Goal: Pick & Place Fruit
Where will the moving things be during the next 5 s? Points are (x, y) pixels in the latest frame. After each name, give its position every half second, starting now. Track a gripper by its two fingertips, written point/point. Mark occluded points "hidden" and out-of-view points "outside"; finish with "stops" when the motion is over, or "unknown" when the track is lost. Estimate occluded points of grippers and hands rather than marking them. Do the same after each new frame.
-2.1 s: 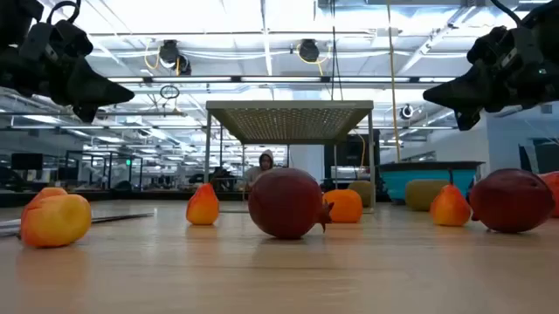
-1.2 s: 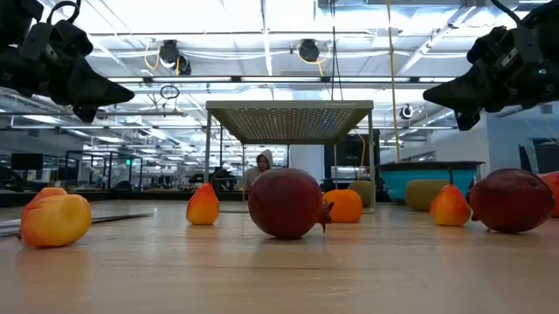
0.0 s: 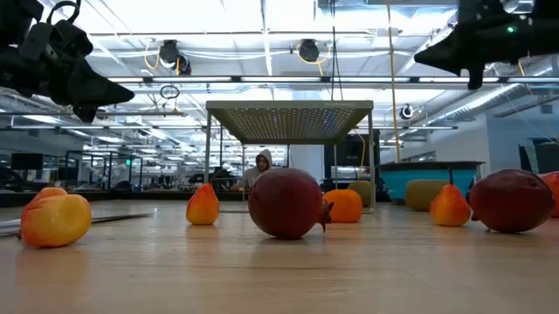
robot's left gripper: (134, 96)/(134, 95) (135, 96)/(135, 95) (136, 97)/(136, 96) (136, 96)/(136, 96) (136, 96)/(136, 96) (137, 92)/(137, 92) (138, 87)/(138, 86) stops
robot's right gripper: (414, 60)/(414, 60) (409, 77)/(409, 77) (429, 107)/(433, 108) (424, 131)/(442, 131) (428, 145)/(449, 140) (432, 155)/(453, 149) (439, 163)/(464, 157) (454, 163)/(474, 156) (499, 153)/(521, 141) (483, 169)/(510, 160) (450, 190)/(473, 190)

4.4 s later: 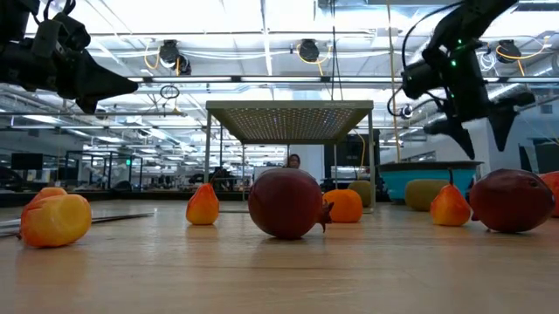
blue colander with dark rim: (431, 182) (427, 179) (423, 176) (416, 144) (393, 72) (387, 31) (390, 9) (356, 27) (328, 44) (311, 57) (299, 68)
robot's left gripper: (139, 86)/(138, 86) (139, 85)/(139, 84) (139, 85)/(139, 84) (139, 84)/(139, 83) (140, 68)/(140, 68) (140, 58)/(140, 57) stops
robot's right gripper: (480, 158)/(506, 149) (450, 189)/(474, 190) (458, 184)/(464, 184) (446, 144)/(446, 144) (408, 83)/(408, 84) (387, 41)/(387, 41) (383, 19)/(383, 19) (355, 61)/(355, 61) (337, 78)/(337, 78) (326, 88)/(326, 88) (317, 97)/(317, 97)

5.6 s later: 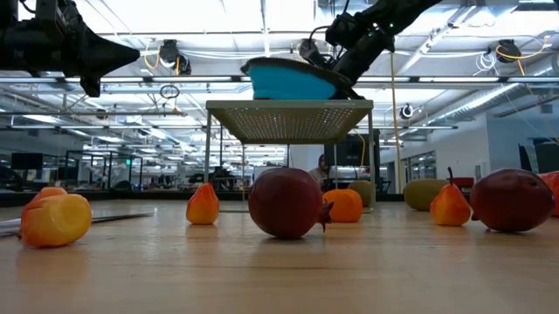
blue colander with dark rim: (295, 86) (294, 88) (293, 92) (293, 91) (291, 93) (288, 97) stops
robot's right gripper: (313, 109)/(313, 109) (312, 112)/(312, 112) (315, 114)/(316, 115) (315, 114)/(315, 114) (310, 110)/(313, 113) (311, 106)/(316, 110) (316, 104)/(320, 108) (325, 85)/(330, 89) (346, 50)/(346, 50) (365, 29)/(365, 29) (401, 68)/(401, 68)

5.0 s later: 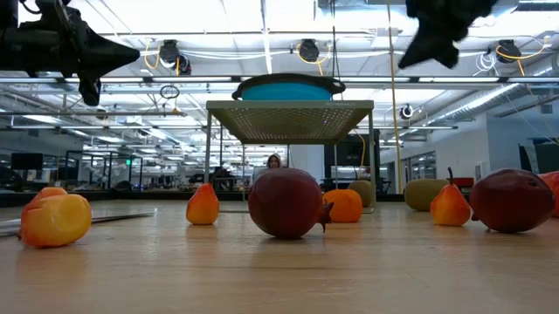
brown kiwi: (429, 195) (429, 195) (429, 195) (429, 195) (429, 195) (429, 195) (429, 195) (429, 195) (428, 194) (426, 176) (427, 125)
robot's right gripper: (401, 68)/(401, 68) (423, 105)/(423, 105) (428, 117)/(428, 119) (433, 113)/(429, 124) (438, 138)/(428, 147) (438, 172)/(426, 171) (425, 183)/(416, 180) (427, 200)/(419, 196) (431, 205)/(426, 202) (423, 188)/(420, 187) (423, 127)/(420, 132)

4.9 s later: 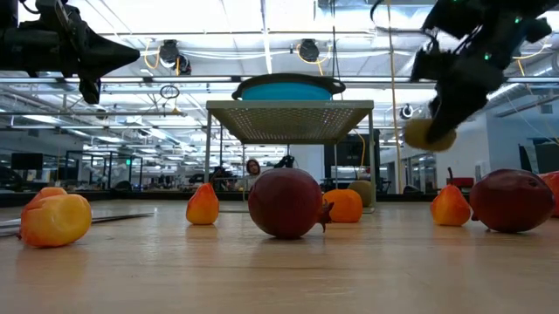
brown kiwi: (430, 135) (416, 86) (405, 55) (394, 33) (382, 13) (361, 1) (316, 10) (294, 44) (286, 72) (284, 88) (284, 95)
robot's right gripper: (426, 140)/(423, 144) (411, 85)/(409, 95) (399, 56)/(397, 69) (387, 37)/(381, 38) (383, 26)/(378, 24) outside (305, 7)/(311, 17) (285, 41)/(292, 54) (280, 72)/(287, 82) (276, 88)/(284, 97) (275, 87)/(284, 97)

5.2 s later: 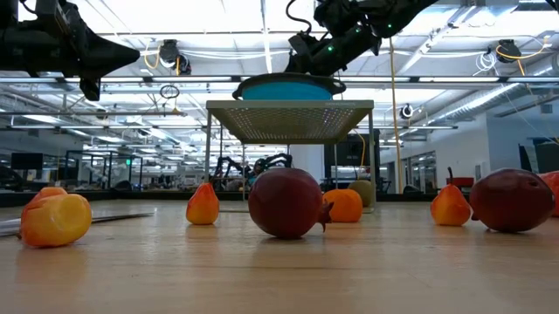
robot's right gripper: (275, 87)/(284, 98) (279, 55)/(285, 66) (334, 9)/(334, 10) outside (490, 12)/(490, 12) (500, 9)/(499, 9) (525, 26)/(525, 26) outside outside (554, 137)/outside (549, 137)/outside

